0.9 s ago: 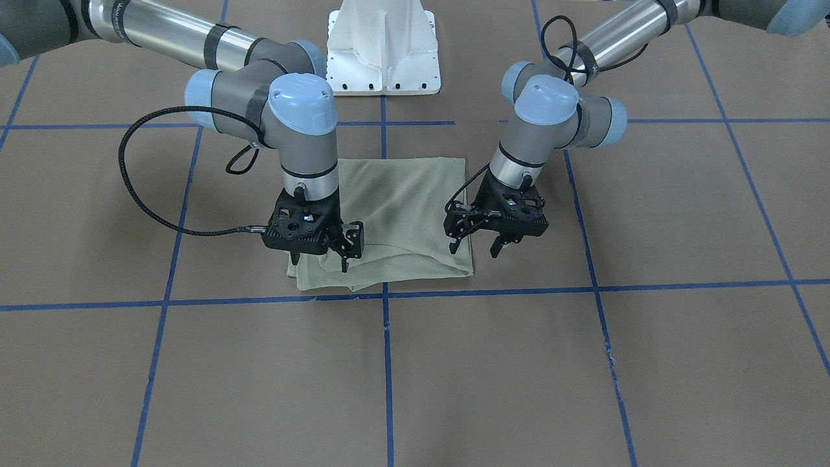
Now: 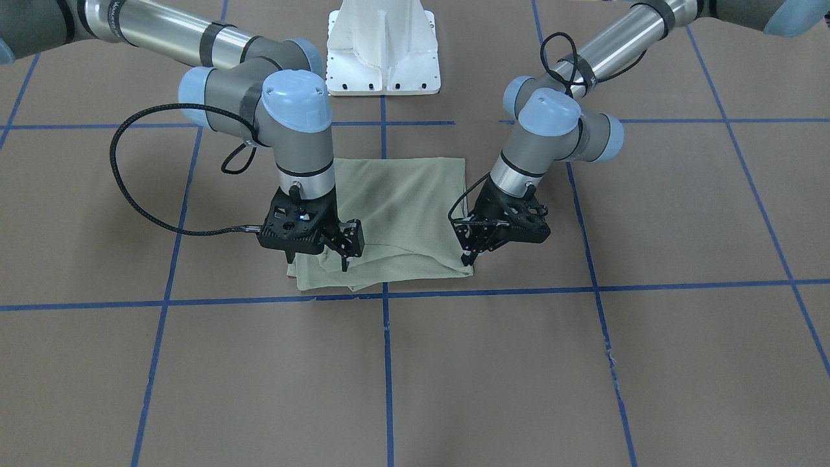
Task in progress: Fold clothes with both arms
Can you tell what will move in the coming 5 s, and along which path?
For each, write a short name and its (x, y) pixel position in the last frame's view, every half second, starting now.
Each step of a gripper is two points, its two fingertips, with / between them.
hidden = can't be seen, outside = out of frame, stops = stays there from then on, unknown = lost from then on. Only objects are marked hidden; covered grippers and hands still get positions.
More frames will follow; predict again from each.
robot's left gripper: (466, 264)/(466, 264) (480, 275)/(479, 275) (489, 280)/(485, 279) (575, 284)/(532, 271) (750, 253)/(684, 234) outside outside outside outside stops
robot's right gripper: (343, 270)/(294, 262) (340, 271)/(290, 264) (334, 273)/(284, 267) (246, 289)/(186, 290) outside outside outside outside outside outside outside

